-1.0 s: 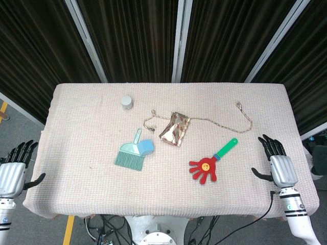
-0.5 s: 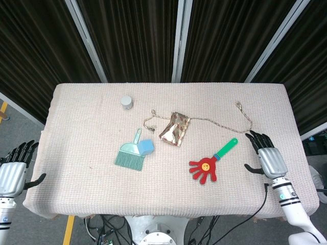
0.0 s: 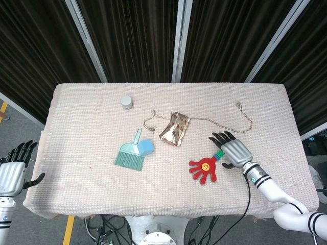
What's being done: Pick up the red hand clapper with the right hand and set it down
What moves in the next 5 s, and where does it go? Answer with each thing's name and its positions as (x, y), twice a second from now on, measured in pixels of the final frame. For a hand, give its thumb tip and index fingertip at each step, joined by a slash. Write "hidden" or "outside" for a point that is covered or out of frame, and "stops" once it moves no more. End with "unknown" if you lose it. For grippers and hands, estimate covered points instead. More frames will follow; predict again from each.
red hand clapper with green handle: (212, 162) (212, 162) (211, 162) (210, 164) (207, 161) (208, 153) (210, 149) (215, 139) (214, 144) (212, 150) (216, 136)
right robot hand: (222, 164)/(209, 138) (216, 164)/(204, 146) (214, 164)/(208, 154) (212, 165)/(209, 159) (207, 162)/(206, 155) (208, 156)/(208, 149) (210, 153)/(211, 146) (217, 145)/(219, 137) (215, 148)/(216, 140) (211, 152)/(211, 145) (217, 143)/(218, 135)

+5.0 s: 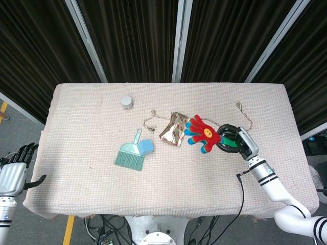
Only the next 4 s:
red hand clapper with green handle: (216, 136) (226, 132) (222, 146) (219, 142) (231, 132) (227, 141) (215, 151) (211, 155) (211, 155)
right robot hand: (217, 143)/(218, 135) (231, 141)/(230, 130) (220, 148)/(220, 141) (220, 146)/(221, 138) (233, 144)/(234, 132) (227, 148)/(228, 139) (214, 154)/(215, 147) (212, 162)/(211, 136) (225, 161)/(226, 129)

